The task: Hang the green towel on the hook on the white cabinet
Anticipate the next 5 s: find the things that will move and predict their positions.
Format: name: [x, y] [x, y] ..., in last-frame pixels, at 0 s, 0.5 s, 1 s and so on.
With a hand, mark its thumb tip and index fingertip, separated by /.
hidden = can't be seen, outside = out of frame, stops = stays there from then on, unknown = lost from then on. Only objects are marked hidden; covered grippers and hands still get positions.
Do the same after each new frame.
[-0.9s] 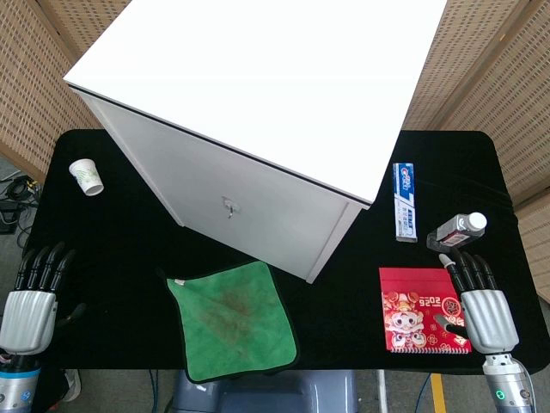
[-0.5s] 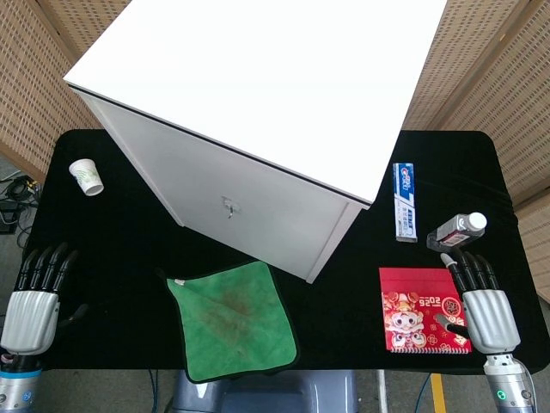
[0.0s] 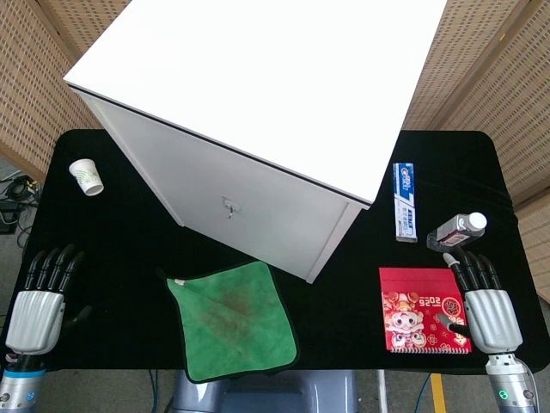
green towel: [234, 321] [234, 321] [234, 321] [234, 321] [234, 320] [240, 313] [246, 303] [251, 294] [256, 301] [249, 297] [249, 295]
left robot hand: [90, 308]/[82, 253] [109, 312]/[108, 265] [145, 311]/[153, 276] [174, 306]/[185, 279] [179, 296]/[187, 285] [200, 274]/[205, 277] [219, 264]/[224, 269] [232, 256]/[237, 262] [240, 268]/[245, 272] [233, 259]/[238, 263] [231, 255]/[237, 260]
right robot hand: [439, 316]/[444, 255] [441, 315]/[446, 254] [443, 314]/[451, 252] [445, 312]/[453, 251] [447, 311]/[458, 250] [448, 310]/[460, 249] [448, 310]/[461, 249] [446, 311]/[458, 250] stops

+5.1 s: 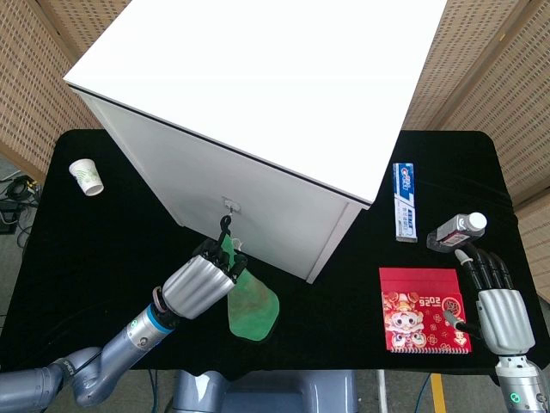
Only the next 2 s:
green towel: [248, 295] [249, 294] [246, 290] [246, 285] [245, 283]
left robot hand: [231, 255]/[236, 260] [231, 253]/[236, 258] [224, 250]/[229, 251] [217, 259]/[230, 240] [169, 286]/[184, 246]

